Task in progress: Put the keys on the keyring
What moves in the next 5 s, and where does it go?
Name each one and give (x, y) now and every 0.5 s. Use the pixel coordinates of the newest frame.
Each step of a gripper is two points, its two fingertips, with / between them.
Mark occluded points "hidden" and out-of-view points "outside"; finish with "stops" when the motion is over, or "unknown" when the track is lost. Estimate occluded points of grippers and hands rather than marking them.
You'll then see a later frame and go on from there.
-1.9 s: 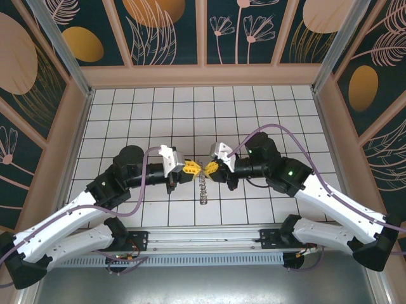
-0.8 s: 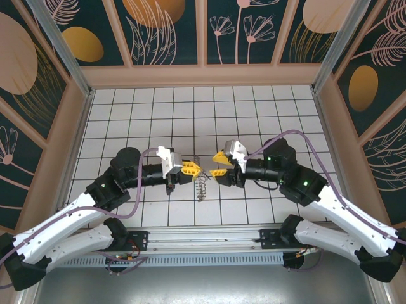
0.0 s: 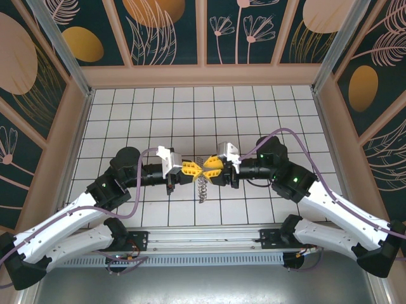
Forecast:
robot's right gripper: (204, 174)/(204, 166) (204, 172)/(204, 171) (207, 169)/(207, 168) (206, 172)/(206, 172) (205, 176)/(205, 175) (205, 177)/(205, 177) (206, 177)/(206, 176) (205, 180)/(205, 177) (204, 177)/(204, 176) (209, 176)/(211, 169) (206, 176)/(208, 166)

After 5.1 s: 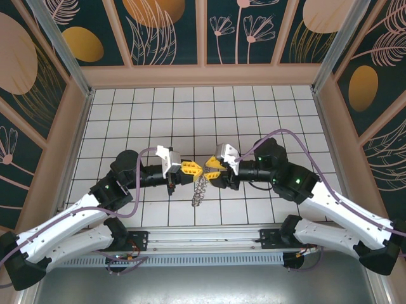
robot's right gripper: (205, 175)/(207, 166) (202, 173)/(203, 171) (205, 170)/(205, 170) (207, 172)/(207, 171) (206, 174)/(206, 174) (205, 175)/(205, 173) (204, 177)/(205, 172) (208, 179)/(209, 172) (207, 176)/(208, 171) stops

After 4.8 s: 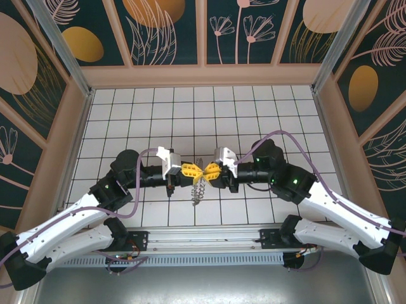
metal disc with keyrings: (199, 182) (199, 184) (200, 186) (209, 182) (208, 181) (206, 174) (193, 163) (183, 150) (185, 149) (189, 155) (193, 162)
key with tag: (199, 177) (199, 177) (199, 177) (199, 174) (201, 171) (205, 165) (197, 155) (191, 147) (196, 154) (201, 168) (207, 181)
robot's left gripper: (202, 173)/(202, 173) (202, 173)/(202, 173) (202, 173)/(202, 173) (201, 169)/(201, 169) (203, 167)/(203, 167) (190, 159)/(196, 166) (163, 158)/(181, 168) (152, 160)/(172, 167) (147, 159)/(168, 166) (149, 160)/(170, 166) (153, 161)/(174, 168)
robot's right gripper: (204, 177)/(204, 173) (206, 183)/(207, 175) (204, 179)/(204, 175) (209, 169)/(210, 169) (210, 166)/(210, 166) (207, 162)/(207, 161) (198, 155)/(198, 155) (184, 136)/(184, 135) (197, 162)/(197, 161) (205, 177)/(205, 177) (210, 185)/(213, 183)

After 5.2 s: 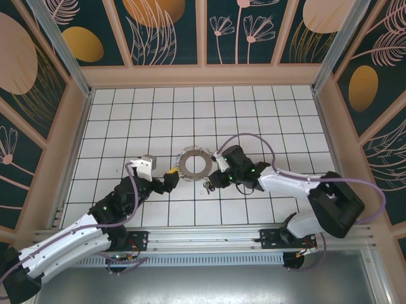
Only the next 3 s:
robot's left gripper: (155, 161)/(176, 168) (138, 143)/(163, 143) (129, 129)/(153, 125) (114, 125)/(136, 119) (108, 131)/(131, 125) (102, 142)/(125, 136) (103, 142)/(126, 135)
robot's right gripper: (211, 179)/(217, 176) (233, 141)/(254, 135) (268, 145)/(289, 146) (270, 142)/(291, 142) (271, 136)/(293, 137) stops

